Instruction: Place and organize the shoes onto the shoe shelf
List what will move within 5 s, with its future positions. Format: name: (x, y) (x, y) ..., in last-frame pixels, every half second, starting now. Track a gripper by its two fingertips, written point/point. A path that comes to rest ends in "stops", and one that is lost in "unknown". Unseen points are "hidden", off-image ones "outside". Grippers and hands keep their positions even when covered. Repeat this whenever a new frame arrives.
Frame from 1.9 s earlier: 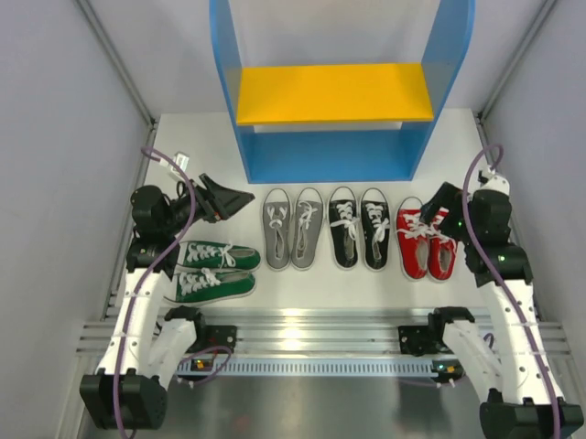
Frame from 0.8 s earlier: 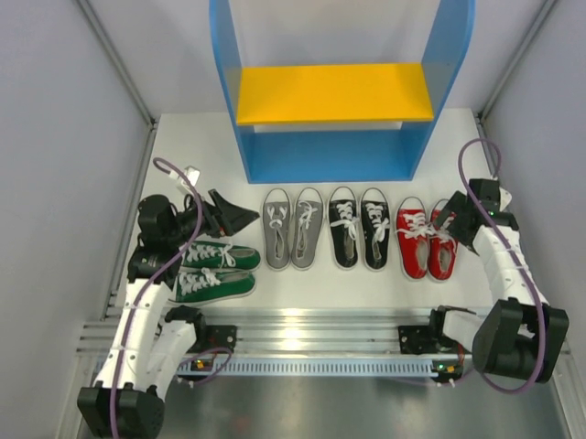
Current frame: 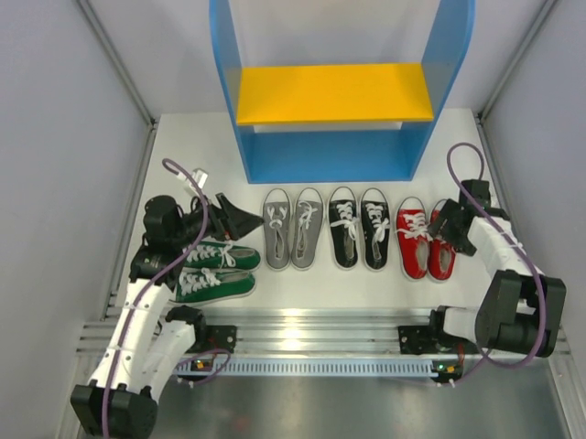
red sneaker: (442, 241) (447, 238) (459, 215) (440, 176) (377, 128) (379, 80) (392, 68) (389, 81) stops
right gripper: (430, 231)/(443, 241) (442, 236)/(448, 241) (455, 220)/(459, 225) (440, 190)/(445, 198) (389, 140)/(394, 147) (386, 94)/(390, 101) (398, 84)/(402, 90) (391, 83)/(401, 88) (385, 79)/(399, 87) (375, 98)/(396, 99) (384, 111)/(404, 111)

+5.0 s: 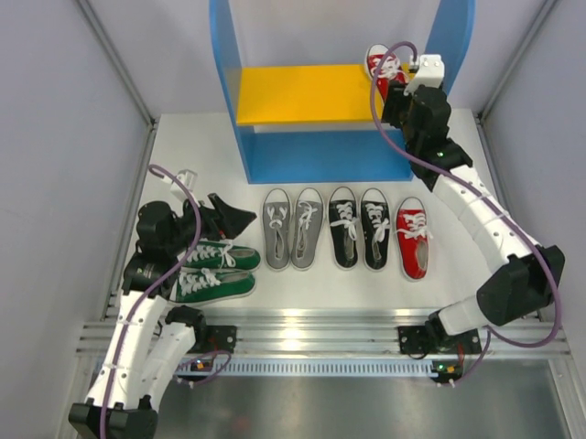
red sneaker: (388, 82) (388, 82) (391, 83) (399, 85) (409, 88) stops
right gripper: (385, 112)/(405, 112) (392, 107)/(402, 107) (395, 106)/(403, 106) (400, 107)/(407, 107) (404, 108)/(411, 108) (403, 109)/(412, 108) (404, 125)/(427, 120) (408, 207)/(430, 211) (400, 248)/(424, 252) (395, 259)/(418, 259) (401, 254)/(411, 255)

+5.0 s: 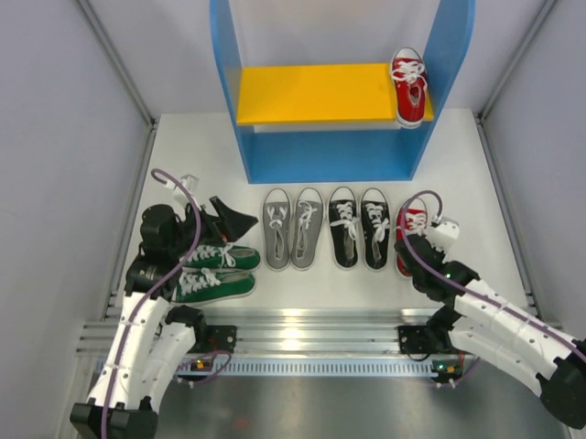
red sneaker: (412, 238) (419, 249) (431, 246) (431, 231) (420, 226) (410, 233) (410, 233) (411, 233) (416, 231) (407, 198) (376, 158)
right gripper: (401, 253)/(410, 255) (422, 244)/(428, 248) (438, 232)/(443, 238) (434, 219)/(440, 223) (423, 227)/(430, 229) (407, 238)/(424, 241) (405, 237)/(420, 240) (411, 236)/(418, 239) (418, 228)/(424, 232) (415, 195)/(420, 202) (385, 151)/(390, 157)

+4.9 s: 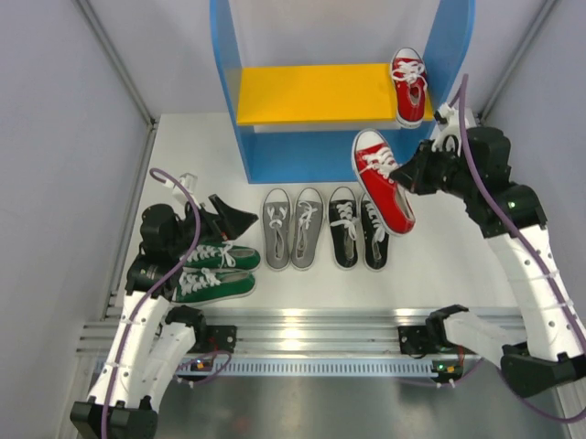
red sneaker: (383, 182) (359, 91) (370, 75) (374, 82) (373, 86) stops
right gripper: (391, 175)/(396, 181) (368, 85)/(374, 90) (376, 65)/(381, 71) (382, 71)/(386, 76) (378, 62)/(392, 72) (369, 75)/(392, 91) (368, 173)/(386, 193) (373, 231)/(390, 241) (372, 248)/(392, 249) (367, 254)/(389, 257) (373, 256)/(384, 259)

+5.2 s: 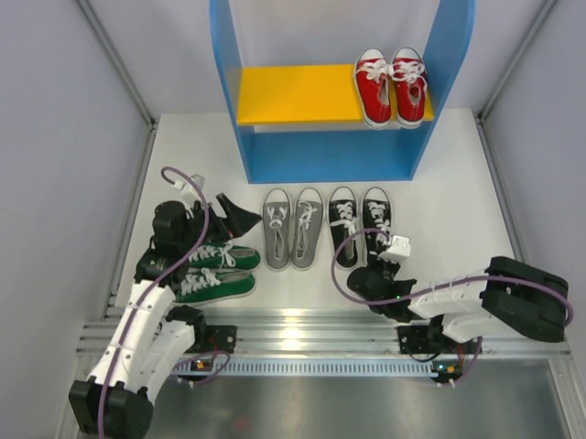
black sneaker: (376, 227) (379, 228) (385, 223) (351, 214) (320, 181) (314, 107) (308, 78) (312, 77) (319, 84) (316, 85) (314, 86)
right gripper: (375, 257)/(383, 259) (382, 252)/(388, 254) (390, 248)/(396, 249) (373, 234)/(378, 239) (349, 202)/(353, 209) (330, 133)/(336, 137) (303, 104)/(310, 105) (303, 100)/(310, 101) (312, 102)/(320, 102) (310, 104)/(318, 104) (307, 106)/(333, 103)

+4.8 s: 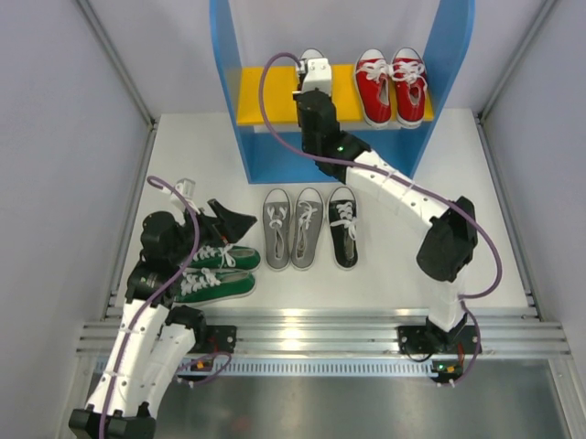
black sneaker: (343, 228) (343, 228) (343, 228) (343, 228) (343, 228) (343, 226) (332, 216) (293, 195) (267, 118) (253, 72) (269, 72)
right gripper: (307, 106)/(321, 106) (307, 106)/(356, 98) (336, 216)/(384, 204) (338, 260)/(383, 253) (339, 263)/(365, 262) (344, 258)/(355, 259) (347, 246)/(353, 250) (324, 223)/(329, 230) (284, 155)/(290, 157) (253, 109)/(260, 109) (260, 101)/(268, 101)

